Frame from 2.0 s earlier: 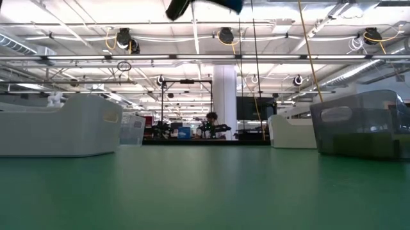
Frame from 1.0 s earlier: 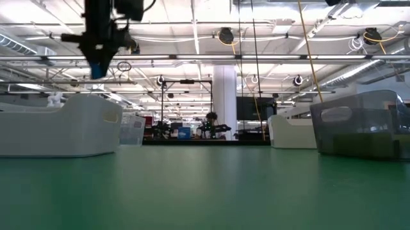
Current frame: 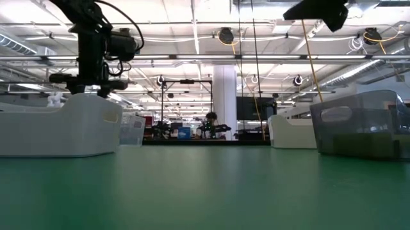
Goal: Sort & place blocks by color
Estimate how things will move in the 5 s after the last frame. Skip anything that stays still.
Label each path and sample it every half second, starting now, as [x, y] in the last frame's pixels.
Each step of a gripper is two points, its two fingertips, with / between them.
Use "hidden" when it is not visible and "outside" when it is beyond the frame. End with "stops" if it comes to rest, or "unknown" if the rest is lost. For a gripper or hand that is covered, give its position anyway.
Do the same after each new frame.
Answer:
robot's left gripper: [86, 112]/[100, 114] [95, 99]/[110, 100] [104, 56]/[115, 49] [111, 55]/[119, 44] [113, 64]/[121, 50] [113, 64]/[121, 49] [113, 64]/[121, 49] [113, 64]/[122, 49] [113, 64]/[121, 49] [108, 44]/[115, 25] [105, 41]/[112, 24]
robot's right gripper: outside/[285, 16] [276, 31]/[276, 40] [265, 55]/[268, 57] [271, 70]/[273, 74] [287, 76]/[289, 80] [299, 88]/[299, 92] [311, 107]/[308, 112] [319, 98]/[312, 107] [311, 99]/[309, 109] stops

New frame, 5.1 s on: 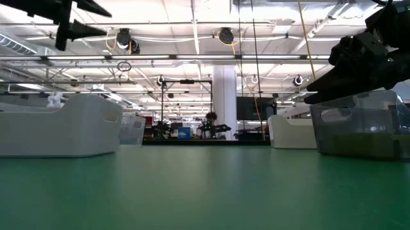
robot's left gripper: [108, 34]/[113, 18] [107, 24]/[105, 8] [102, 36]/[102, 22] [105, 55]/[107, 45] stops
robot's right gripper: [311, 98]/[309, 108] [311, 98]/[309, 108] [311, 99]/[309, 108] [311, 99]/[309, 108] [311, 99]/[309, 108] [311, 95]/[308, 105] [310, 71]/[306, 81] [314, 30]/[309, 35] [306, 41]/[307, 44] [305, 47]/[308, 49] [305, 47]/[308, 49]

